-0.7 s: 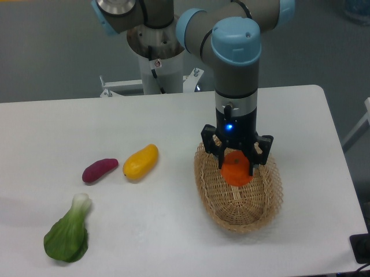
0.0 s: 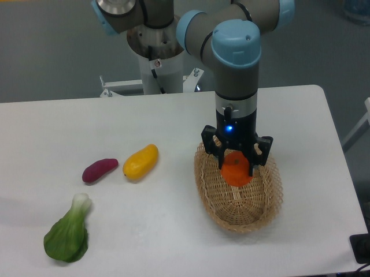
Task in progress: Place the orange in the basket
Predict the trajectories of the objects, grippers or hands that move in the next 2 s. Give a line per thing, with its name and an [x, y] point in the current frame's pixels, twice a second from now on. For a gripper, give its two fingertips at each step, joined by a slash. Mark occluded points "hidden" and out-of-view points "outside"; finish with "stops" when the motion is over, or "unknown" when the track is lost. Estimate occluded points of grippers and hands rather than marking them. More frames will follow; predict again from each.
orange: [236, 169] [231, 168] [235, 174] [230, 172] [229, 175]
black two-finger gripper: [220, 168]/[251, 174] [217, 165]/[244, 175] [223, 169]/[246, 181] [219, 167]/[240, 179] [216, 166]/[241, 180]

